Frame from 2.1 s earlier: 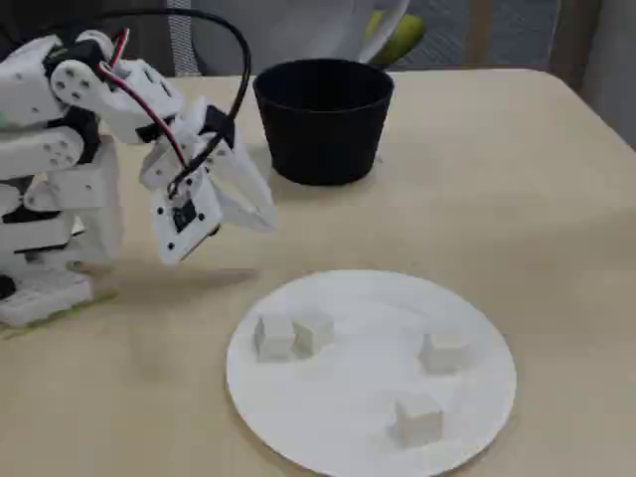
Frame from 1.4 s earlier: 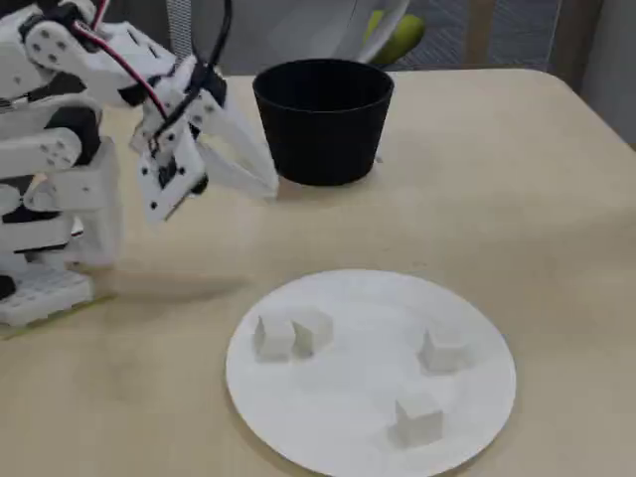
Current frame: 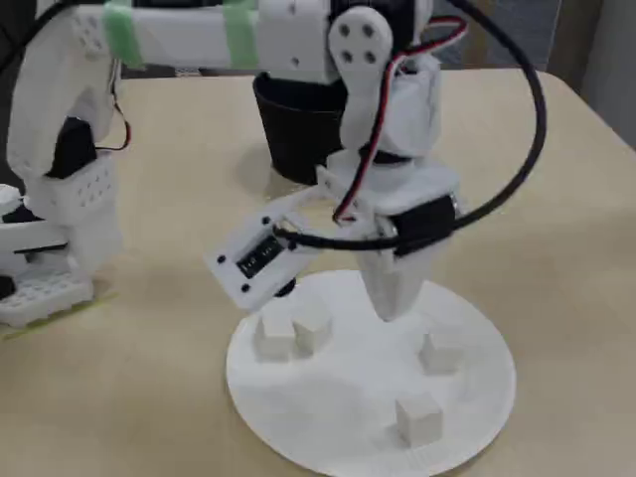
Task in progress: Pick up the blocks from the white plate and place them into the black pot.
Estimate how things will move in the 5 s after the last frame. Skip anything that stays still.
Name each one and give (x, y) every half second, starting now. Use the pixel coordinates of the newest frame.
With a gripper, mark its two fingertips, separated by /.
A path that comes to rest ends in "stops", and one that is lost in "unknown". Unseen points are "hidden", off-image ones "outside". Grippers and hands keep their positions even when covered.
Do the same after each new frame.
white block: (419, 420) (419, 420) (419, 420) (419, 420) (388, 308) (349, 167) (311, 27) (320, 58) (327, 82) hidden hidden
gripper: (389, 319)/(389, 319) (394, 367)/(426, 403) (408, 396)/(450, 443) (414, 417)/(430, 436) (530, 231)/(558, 227) outside (303, 38)/(313, 26) (326, 83)/(336, 72) (315, 93)/(343, 67) (343, 102)/(343, 101) (408, 199)/(408, 199)

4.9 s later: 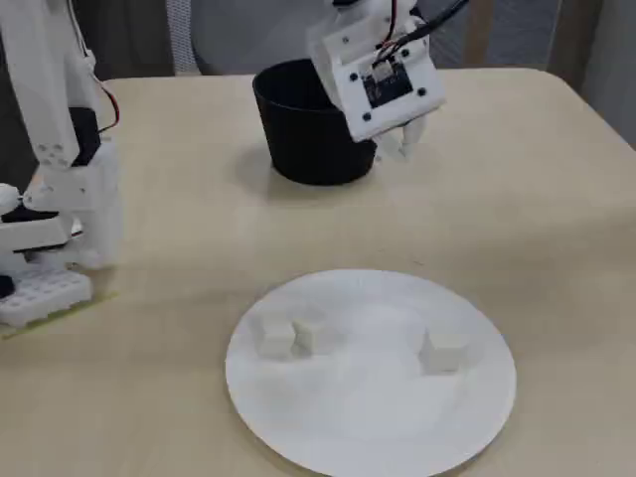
white block: (445, 351) (445, 351) (445, 351) (445, 351) hidden hidden (468, 189) (448, 19) hidden hidden hidden
gripper: (409, 162)/(409, 162) (413, 284)/(413, 284) (416, 324)/(418, 324) (420, 330)/(512, 326) (426, 346)/(471, 346) (433, 346)/(459, 346) (489, 222)/(518, 213) outside (327, 61)/(337, 46) (336, 84)/(366, 38) (348, 87)/(348, 87)

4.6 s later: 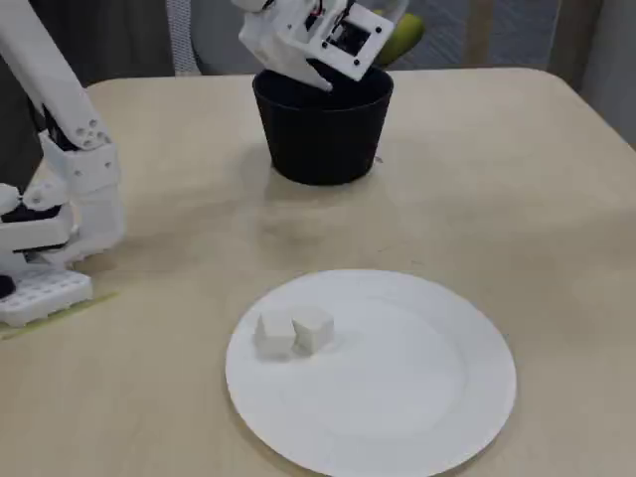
white block: (313, 331) (313, 331) (313, 331) (313, 331) (318, 327) (345, 308) (372, 289) (394, 273) hidden hidden hidden
gripper: (334, 86)/(363, 42) (347, 110)/(347, 110) (298, 258)/(298, 258) (270, 295)/(315, 317) (265, 293)/(345, 331) (275, 315)/(347, 350) (291, 325)/(310, 334) (416, 249)/(439, 243) (355, 50)/(370, 35) (325, 55)/(335, 40) (341, 80)/(352, 62)

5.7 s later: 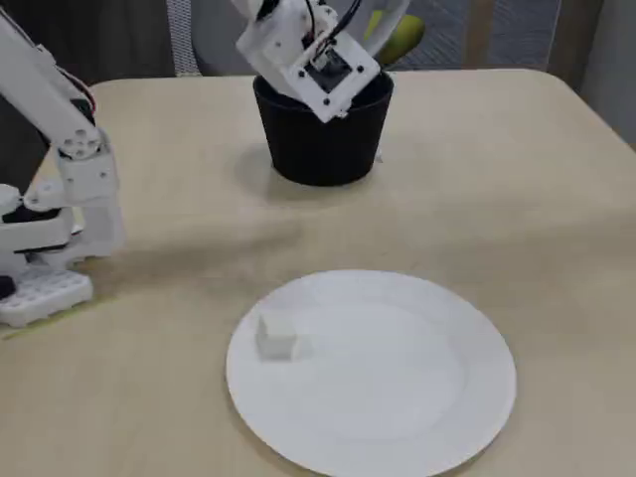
white block: (277, 335) (277, 335) (277, 335) hidden hidden hidden hidden (353, 214) hidden hidden hidden
gripper: (348, 110)/(348, 110) (284, 225)/(284, 225) (242, 269)/(242, 269) (227, 307)/(251, 308) (226, 309)/(320, 313) (221, 316)/(299, 320) (231, 321)/(254, 324) (373, 206)/(397, 197) outside (334, 52)/(343, 35) (337, 57)/(357, 17)

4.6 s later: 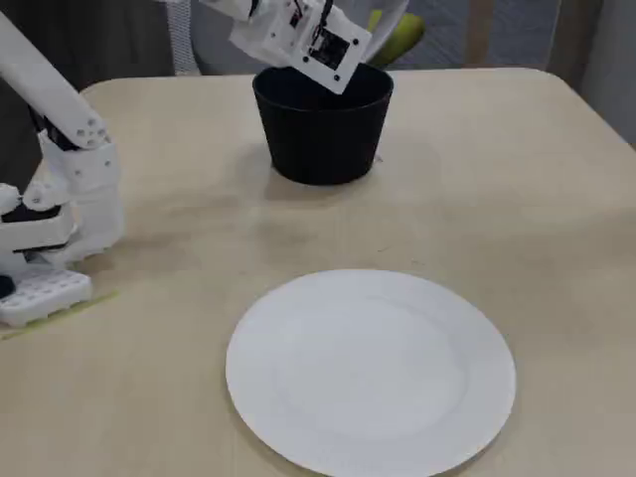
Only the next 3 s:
gripper: (337, 55)/(346, 39) (338, 55)/(343, 45) (308, 74)/(308, 74) (255, 151)/(255, 151) (252, 198)/(252, 198) (249, 222)/(249, 222) (249, 222)/(249, 222)

